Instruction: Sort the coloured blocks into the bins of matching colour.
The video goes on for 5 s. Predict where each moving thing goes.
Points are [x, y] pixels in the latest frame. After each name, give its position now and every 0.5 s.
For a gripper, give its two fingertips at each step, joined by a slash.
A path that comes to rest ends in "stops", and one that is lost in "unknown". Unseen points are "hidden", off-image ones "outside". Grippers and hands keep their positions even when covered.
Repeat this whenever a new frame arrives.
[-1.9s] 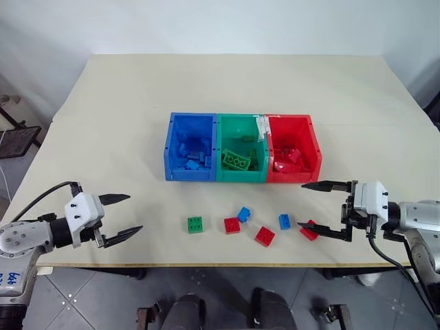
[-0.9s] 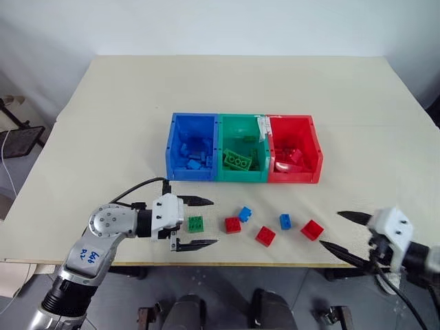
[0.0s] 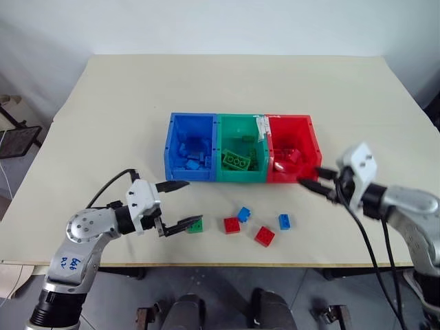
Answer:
red square block: [307, 175] [294, 140] [288, 142] [281, 144] [283, 144] hidden hidden [273, 142] [276, 142] [279, 143] [281, 143]
small blue block: [284, 221] [286, 223] [284, 222] [283, 221] [284, 224] [255, 167] [218, 150] [186, 147] [190, 146] [192, 146] [194, 145]
green square block: [195, 224] [196, 225] [195, 225] [193, 225] [195, 224] [192, 225] [190, 227] [186, 228] [189, 226] [191, 226] [193, 225]
left gripper: [190, 183]/[203, 216] [165, 182]/[183, 211] [186, 187]/[197, 220] [207, 192]/[210, 229] [198, 193]/[203, 230] [162, 182]/[178, 211] [152, 182]/[172, 210] [155, 184]/[174, 212] [205, 196]/[212, 233] [197, 203]/[203, 240] [190, 210]/[194, 247]
right gripper: [315, 169]/[298, 179] [305, 124]/[282, 142] [302, 165]/[291, 191] [299, 207]/[300, 241] [285, 216]/[285, 235] [260, 161]/[253, 178] [229, 143]/[221, 167] [217, 147]/[208, 181] [305, 208]/[300, 243] [281, 216]/[279, 244] [258, 225]/[257, 246]

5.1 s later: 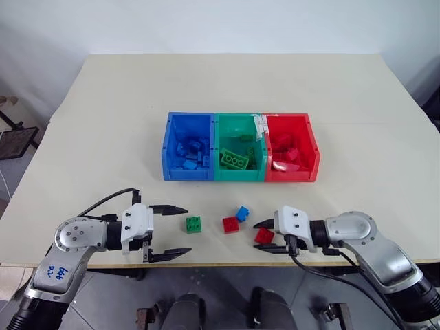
red square block: [282, 143] [282, 144] [278, 142] [278, 141] [274, 141] [275, 141] [270, 140] hidden [266, 140] [273, 141] [280, 142]
small blue block: [195, 145] [195, 145] [190, 146] [191, 146] [187, 146] [187, 146] [182, 146] [181, 147] [181, 146] [188, 146] [194, 145]
red square block: [264, 237] [283, 142] [278, 148] [275, 151] [269, 153] [271, 153] hidden hidden [261, 152] [268, 153] [275, 153]
small blue block: [242, 214] [242, 214] [239, 214] [240, 214] [238, 214] [235, 207] [219, 171] [175, 147] [173, 147] [179, 146] [186, 145]
red square block: [230, 225] [230, 225] [228, 226] [228, 225] [226, 225] [226, 226] [221, 227] [220, 228] [219, 228] [223, 227] [228, 226]
green square block: [193, 225] [193, 225] [190, 227] [191, 226] [189, 226] [188, 227] [184, 228] [183, 229] [182, 229] [187, 227] [192, 225]
left gripper: [188, 211]/[192, 249] [180, 180]/[195, 212] [175, 175]/[192, 206] [182, 185]/[190, 220] [179, 197]/[184, 234] [167, 201]/[177, 235] [149, 190]/[169, 218] [142, 195]/[163, 221] [142, 192]/[161, 220] [182, 201]/[194, 232] [222, 209]/[226, 243]
right gripper: [253, 227]/[253, 246] [281, 132]/[272, 150] [281, 126]/[265, 153] [313, 175]/[304, 207] [278, 194]/[278, 225] [230, 196]/[234, 217] [221, 162]/[219, 179] [186, 129]/[176, 155] [234, 153]/[232, 192] [266, 179]/[263, 218] [298, 205]/[294, 243]

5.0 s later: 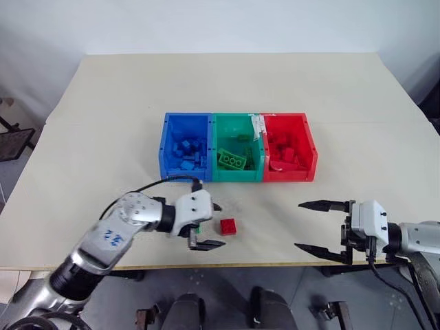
red square block: [228, 226] [228, 226] [277, 146] [284, 139] [277, 144] [279, 145] stops
green square block: [192, 225] hidden [197, 223] [193, 225] [188, 226] [190, 226] [190, 227] [206, 199] [231, 152] [232, 145] [228, 146]
left gripper: [222, 209]/[226, 243] [228, 218]/[230, 234] [271, 136]/[278, 156] [251, 141]/[260, 165] [210, 157]/[215, 192] [175, 190]/[181, 225] [174, 211]/[179, 241] [210, 190]/[216, 208] [233, 138]/[246, 157] [217, 146]/[228, 170] [155, 197]/[164, 229]
right gripper: [298, 205]/[294, 243] [311, 210]/[302, 247] [346, 180]/[317, 205] [334, 172]/[307, 199] [309, 168]/[287, 200] [282, 179]/[273, 215] [272, 193]/[269, 229] [296, 191]/[283, 223] [323, 172]/[296, 197] [321, 175]/[296, 201] [292, 190]/[282, 223]

